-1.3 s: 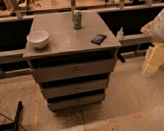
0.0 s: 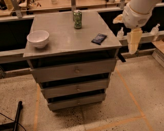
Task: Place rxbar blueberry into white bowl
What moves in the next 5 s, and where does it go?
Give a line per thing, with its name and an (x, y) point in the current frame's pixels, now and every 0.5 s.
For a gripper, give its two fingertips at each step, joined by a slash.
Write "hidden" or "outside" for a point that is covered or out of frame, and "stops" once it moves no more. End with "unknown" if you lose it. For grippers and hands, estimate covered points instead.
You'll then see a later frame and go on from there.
robot gripper: (113, 22)/(132, 53) (106, 20)/(124, 48) (103, 18)/(122, 45) (101, 16)/(122, 41) (97, 13)/(120, 35) (95, 16)/(120, 35) (93, 19)/(120, 36) (90, 29)/(118, 39) (89, 32)/(118, 41) (87, 31)/(115, 40) (84, 31)/(112, 40)

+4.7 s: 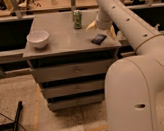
dark blue rxbar snack bar: (99, 39) (99, 39) (99, 39) (99, 38) (98, 35) (96, 31) (89, 24) (77, 20) (59, 20) (48, 21) (42, 22)
robot gripper: (86, 31)/(114, 40) (85, 33)/(109, 41) (88, 37)/(105, 42) (92, 38)/(103, 41) (92, 35)/(102, 37) (91, 30)/(101, 33) (84, 23)/(94, 27) (72, 18)/(82, 22) (54, 18)/(64, 22) (42, 19)/(54, 23) (35, 21)/(47, 24)

